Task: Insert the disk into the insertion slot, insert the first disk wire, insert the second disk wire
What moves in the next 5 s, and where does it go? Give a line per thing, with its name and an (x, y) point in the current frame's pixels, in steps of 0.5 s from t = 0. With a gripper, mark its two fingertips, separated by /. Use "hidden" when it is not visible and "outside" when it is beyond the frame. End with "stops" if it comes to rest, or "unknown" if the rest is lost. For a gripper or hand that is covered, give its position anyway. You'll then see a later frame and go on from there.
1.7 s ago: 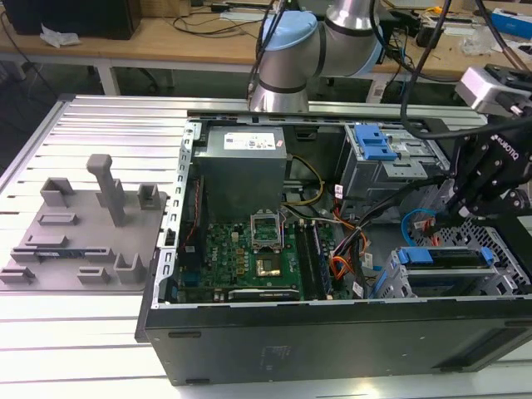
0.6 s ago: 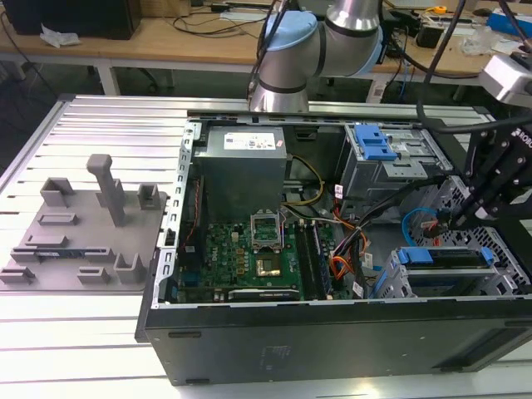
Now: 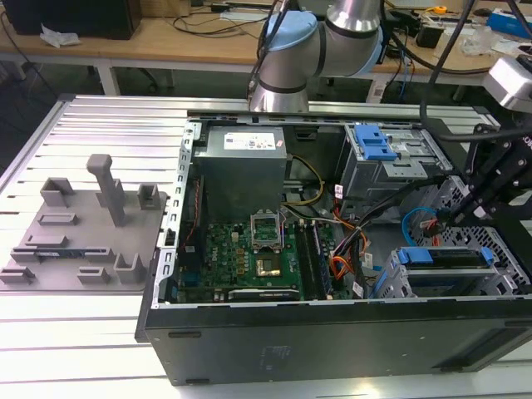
red and orange power wire with black connector: (433, 227) (435, 228) (440, 229) (447, 232) stops
gripper: (461, 218)/(464, 222) (465, 221)/(468, 226) (467, 224)/(470, 229) (472, 231)/(475, 235) (472, 231)/(475, 236) (472, 232)/(475, 237) (477, 233)/(481, 238) (474, 232)/(477, 236) (474, 235)/(477, 239) (469, 232)/(472, 236) (469, 233)/(472, 237)

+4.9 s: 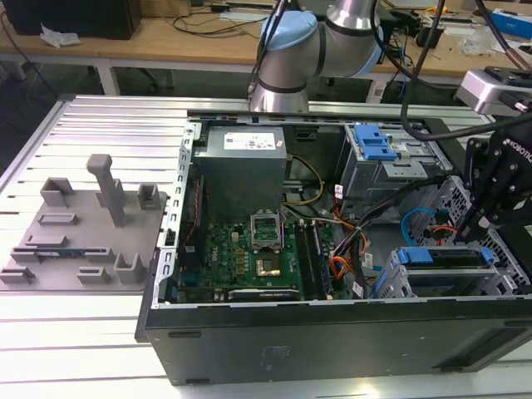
gripper: (469, 232)/(472, 236) (470, 234)/(473, 239) (472, 237)/(475, 241) (472, 237)/(475, 241) (471, 238)/(474, 243) (470, 240)/(473, 244) (470, 242)/(473, 246) (470, 244)/(472, 248) stops

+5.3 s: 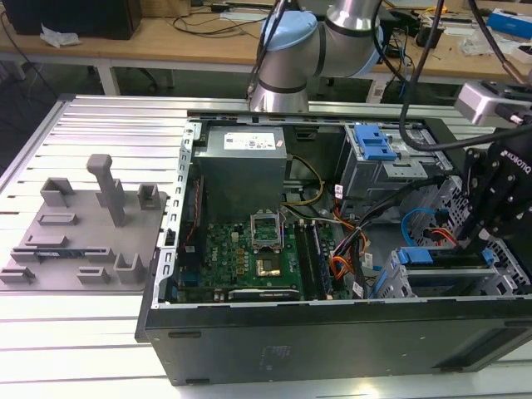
gripper: (467, 240)/(474, 248) (474, 231)/(481, 239) (482, 215)/(490, 224) (482, 216)/(490, 224) (483, 216)/(490, 224) (482, 216)/(490, 224) (472, 198)/(479, 205) (458, 199)/(464, 206) (456, 202)/(462, 209) (441, 205)/(447, 212) (440, 207)/(446, 215)

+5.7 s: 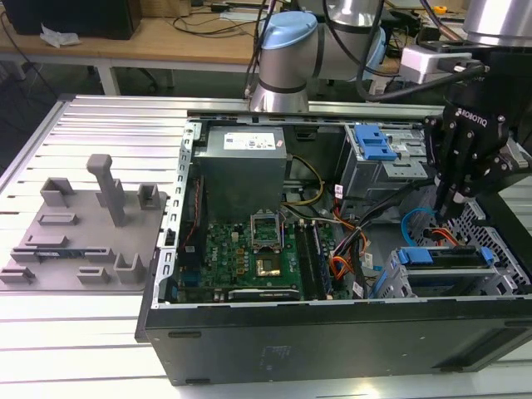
gripper: (442, 210)/(450, 217) (438, 212)/(446, 219) (438, 213)/(446, 220) (438, 213)/(446, 220) (440, 215)/(444, 218) (440, 215)/(443, 218) (438, 215)/(441, 218) (442, 224)/(446, 228) (439, 222)/(442, 226) stops

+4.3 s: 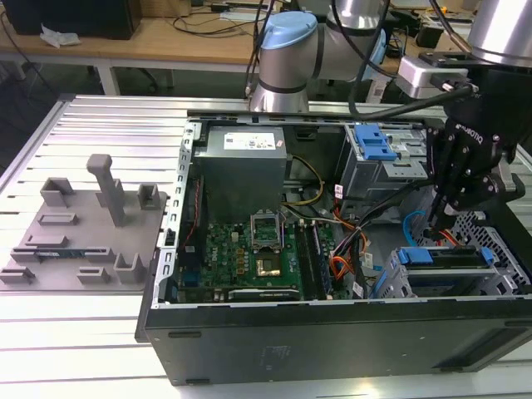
gripper: (438, 222)/(441, 226) (436, 223)/(439, 227) (440, 224)/(442, 228) (452, 225)/(454, 228) (453, 220)/(456, 224) (456, 221)/(458, 225) (455, 222)/(457, 226) (456, 230)/(459, 235) stops

